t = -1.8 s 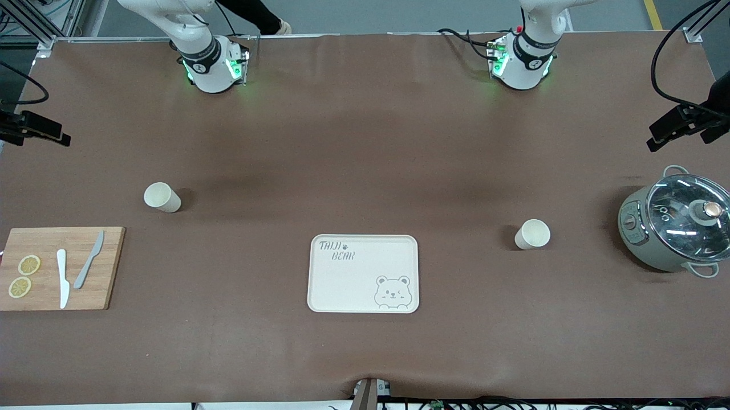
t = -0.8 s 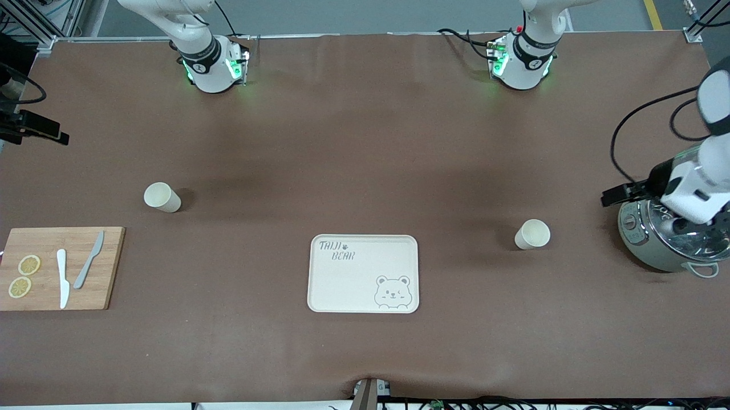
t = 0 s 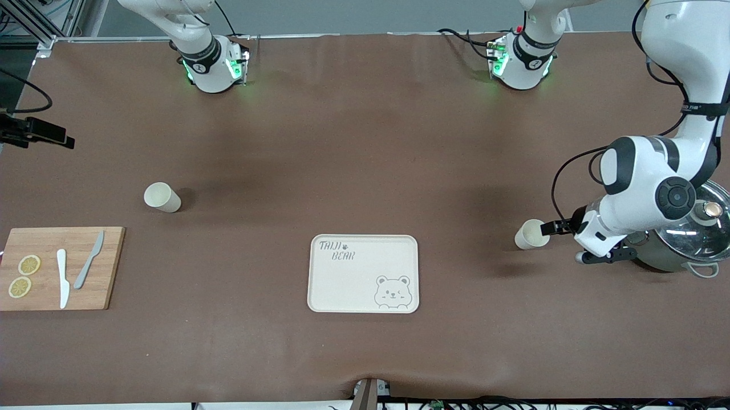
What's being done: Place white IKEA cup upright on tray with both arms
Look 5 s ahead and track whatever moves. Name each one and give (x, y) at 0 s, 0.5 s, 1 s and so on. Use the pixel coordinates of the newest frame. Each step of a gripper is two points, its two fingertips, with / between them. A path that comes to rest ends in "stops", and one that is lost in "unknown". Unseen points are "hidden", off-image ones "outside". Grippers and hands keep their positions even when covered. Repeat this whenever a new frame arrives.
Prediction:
white cup: (533, 235) (532, 235) (530, 235) (522, 241) (500, 245) (479, 250) (450, 254) (415, 257) (402, 257) stops
robot's left gripper: (544, 233)/(574, 229) (532, 240)/(556, 237) (539, 239)/(541, 239) (533, 243)/(534, 243) (536, 251)/(537, 251) (509, 254)/(510, 254) (457, 253)/(458, 253) (423, 256)/(424, 255) (409, 255)/(410, 255) (407, 255)/(411, 253) (406, 266)/(430, 254)
robot's right gripper: (30, 143)/(72, 144) (51, 150)/(88, 153) (52, 170)/(88, 174) (76, 193)/(109, 198) (103, 185)/(133, 189) (112, 193)/(139, 197) (127, 191)/(155, 192) (140, 188)/(158, 188) (148, 187)/(155, 187) (149, 189)/(150, 189) (141, 190)/(141, 190)

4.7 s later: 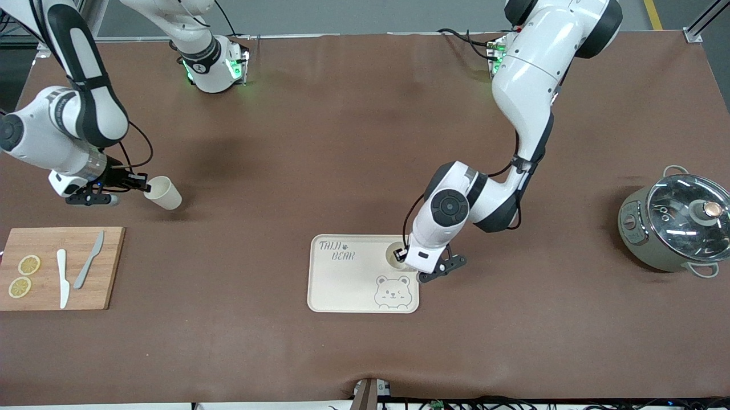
white cup: (163, 192) (163, 199) (181, 209) (213, 212) (265, 237) (307, 263) (318, 265) (323, 262) (327, 259) stops
robot's left gripper: (405, 259)/(418, 253) (429, 269)/(459, 254) (509, 280)/(542, 263) (595, 263)/(635, 247) (657, 207)/(706, 193) (669, 172)/(721, 158) (695, 150)/outside (643, 147)/(692, 141) (625, 134)/(673, 130) stops
robot's right gripper: (147, 189)/(148, 189) (149, 193)/(149, 193) (164, 197)/(165, 198) (202, 201)/(203, 201) (259, 224)/(260, 225) (305, 250)/(305, 251) (322, 249)/(322, 250) (326, 244)/(327, 247) (322, 228)/(328, 253) (315, 237)/(321, 271) (263, 244)/(273, 278)

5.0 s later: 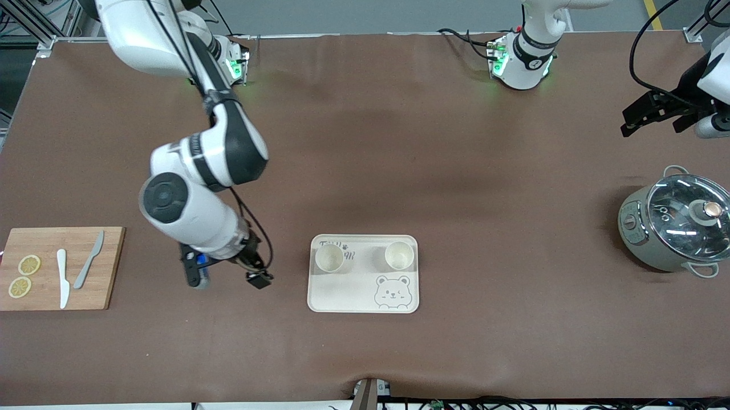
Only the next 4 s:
robot's right gripper: (259, 244)/(270, 278) (178, 210)/(202, 240) (104, 170)/(139, 190) (27, 138)/(73, 146) (11, 138)/(56, 141) (27, 133)/(71, 134) stops

